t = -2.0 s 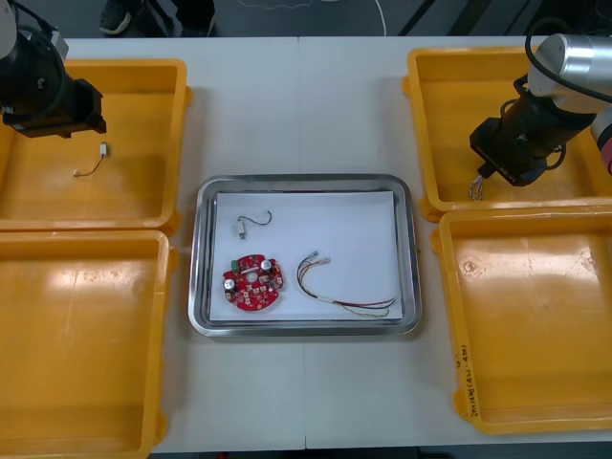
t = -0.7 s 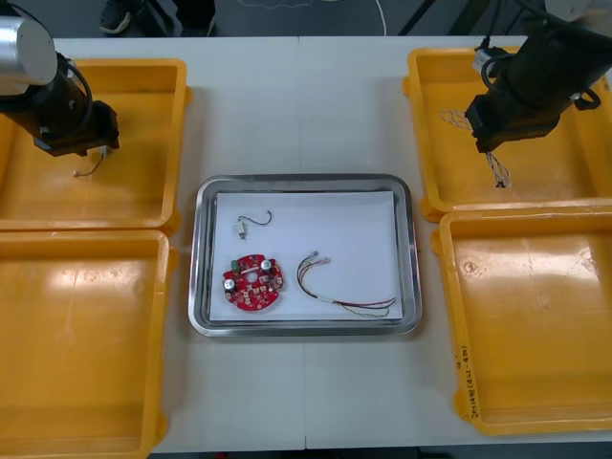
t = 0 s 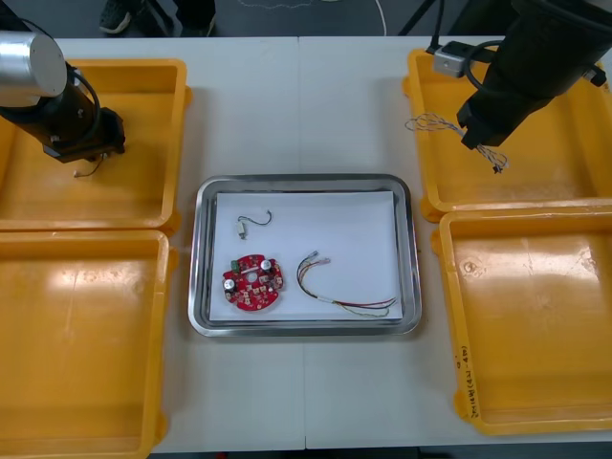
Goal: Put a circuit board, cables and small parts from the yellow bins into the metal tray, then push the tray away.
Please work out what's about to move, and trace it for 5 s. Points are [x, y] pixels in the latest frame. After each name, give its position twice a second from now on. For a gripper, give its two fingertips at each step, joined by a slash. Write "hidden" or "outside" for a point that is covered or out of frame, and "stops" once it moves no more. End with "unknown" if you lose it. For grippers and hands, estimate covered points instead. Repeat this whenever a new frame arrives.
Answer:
twisted grey wire bundle: [462, 138] [399, 166] [353, 198] [337, 221] [338, 228] stops
small white part with short wire: [95, 162] [95, 164] [92, 142] [96, 125] [105, 138] [113, 154] [112, 154] [113, 155] [120, 161] [146, 180] [181, 189]
robot's left gripper: [126, 150]/[101, 156] [117, 152]/[111, 154] [117, 138]/[110, 140] [125, 115]/[117, 115] [138, 138]/[130, 140] [141, 142]/[132, 143] [139, 141]/[131, 142] [141, 142]/[132, 144] [145, 148]/[137, 149] [174, 163]/[166, 165] [205, 169]/[197, 171]
robot's right gripper: [464, 147]/[464, 146] [404, 164]/[404, 164] [358, 203]/[358, 203] [341, 224]/[341, 223] [342, 232]/[342, 231] [340, 245]/[344, 219] [337, 242]/[346, 217] [352, 230]/[372, 210] [388, 219]/[414, 204] [430, 218]/[459, 213] [483, 237]/[514, 235]

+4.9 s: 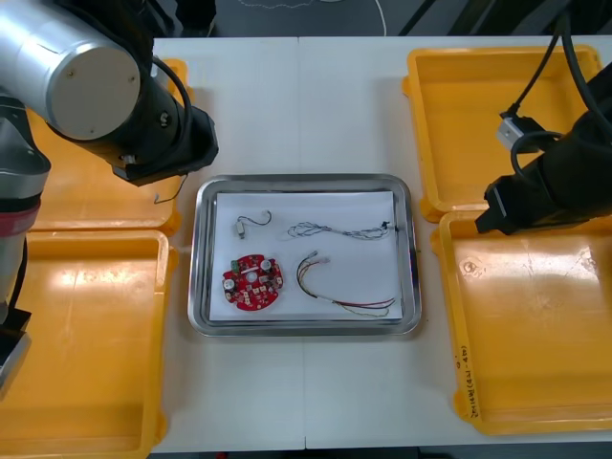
small white part with short wire: [175, 186] [203, 202] [231, 219] [249, 233] [252, 240] stops
robot's left gripper: [199, 167]/[191, 170] [228, 195]/[221, 198] [260, 208]/[253, 211] [271, 222]/[264, 224] [270, 230]/[263, 232] [281, 227]/[252, 234] [251, 202]/[218, 208] [215, 167]/[181, 176] [147, 153]/[113, 166] [89, 185]/[53, 192] [60, 222]/[23, 228]
robot's right gripper: [474, 231]/[505, 227] [504, 252]/[536, 253] [516, 245]/[550, 247] [513, 245]/[547, 247] [513, 247]/[547, 249] [512, 251]/[546, 254] [512, 252]/[545, 254] [511, 252]/[544, 255] [508, 254]/[541, 256] [507, 255]/[540, 258] [504, 263]/[536, 262]

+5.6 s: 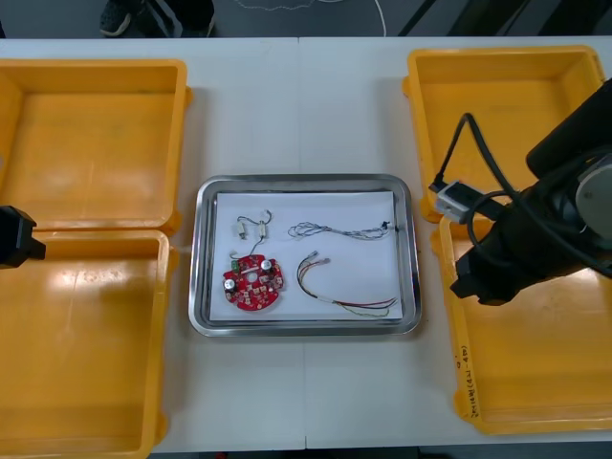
twisted grey wire bundle: [340, 230] [340, 230] [340, 230] [340, 230] [340, 230] [340, 230] [340, 230] [340, 234] [333, 231] [333, 220] [333, 198]
small white part with short wire: [252, 241] [252, 241] [252, 241] [252, 241] [252, 241] [252, 241] [252, 241] [252, 245] [247, 246] [250, 234] [250, 213]
metal tray lined with white paper: [304, 254] [304, 254] [304, 254] [304, 254] [304, 254] [304, 254] [304, 254] [304, 259] [300, 258] [301, 245] [300, 222]
round red circuit board: [252, 282] [252, 282] [252, 282] [252, 282] [252, 282] [252, 282] [252, 282] [252, 287] [249, 289] [250, 276] [250, 252]
red, black and yellow cable: [338, 291] [338, 291] [338, 291] [338, 291] [338, 291] [338, 291] [338, 291] [338, 296] [336, 293] [335, 279] [334, 255]
small white part with short wire: [251, 224] [251, 224] [251, 224] [251, 224] [251, 224] [251, 224] [251, 224] [251, 228] [244, 230] [246, 218] [246, 198]
robot's left gripper: [46, 253]/[9, 255] [47, 264]/[10, 266] [41, 274]/[5, 274] stops
robot's right gripper: [452, 292]/[473, 271] [392, 308]/[407, 279] [355, 319]/[363, 285] [332, 323]/[332, 288] [311, 339]/[310, 304] [305, 350]/[301, 315] [299, 356]/[295, 323] [298, 358]/[294, 325] [296, 342]/[294, 330] [296, 330]/[295, 318] [297, 302]/[296, 292]

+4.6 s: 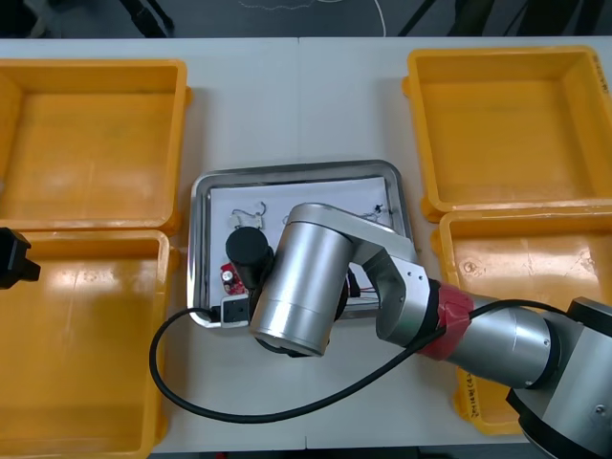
twisted grey wire bundle: [334, 217] [333, 193] [337, 174] [338, 157] [338, 143] [340, 125] [337, 109] [332, 97] [333, 92] stops
small white part with short wire: [251, 230] [250, 208] [255, 185] [258, 168] [259, 152] [263, 133] [263, 119] [259, 108] [260, 103] stops
metal tray lined with white paper: [301, 242] [300, 216] [304, 195] [307, 177] [307, 161] [310, 141] [309, 125] [303, 112] [304, 107] stops
round red circuit board: [251, 273] [250, 247] [253, 223] [256, 205] [258, 188] [263, 167] [263, 152] [259, 141] [260, 135] stops
red, black and yellow cable: [336, 276] [334, 249] [336, 229] [337, 212] [338, 195] [340, 173] [338, 156] [334, 142] [335, 136] stops
small white part with short wire: [247, 215] [246, 194] [253, 171] [255, 155] [257, 139] [261, 120] [260, 107] [255, 98] [256, 92] stops
robot's right gripper: [297, 326]/[296, 314] [297, 295]/[296, 285] [297, 270]/[297, 262] [300, 249]/[300, 241] [301, 232]/[300, 224] [305, 209]/[305, 201] [307, 188]/[307, 181] [300, 174]/[300, 167] [303, 166]/[303, 159] [305, 166]/[304, 159] [302, 191]/[302, 163]

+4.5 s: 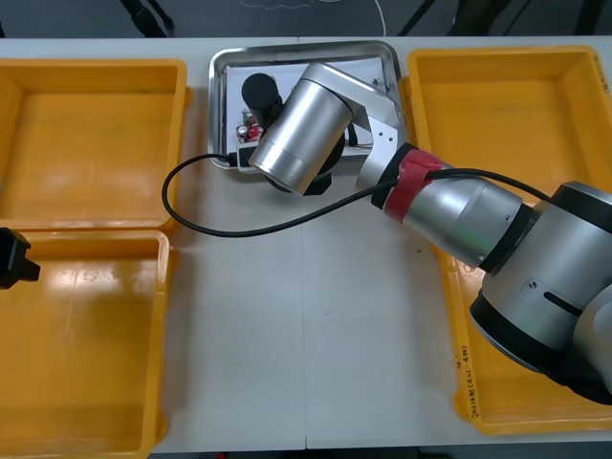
robot's right gripper: [305, 166]/[304, 159] [302, 191]/[302, 163] [300, 177]/[302, 147] [324, 172]/[335, 145] [344, 178]/[366, 157] [400, 189]/[431, 176] [450, 222]/[484, 218] [482, 255]/[517, 251] [492, 258]/[527, 258] [499, 256]/[534, 256] [501, 261]/[535, 260]

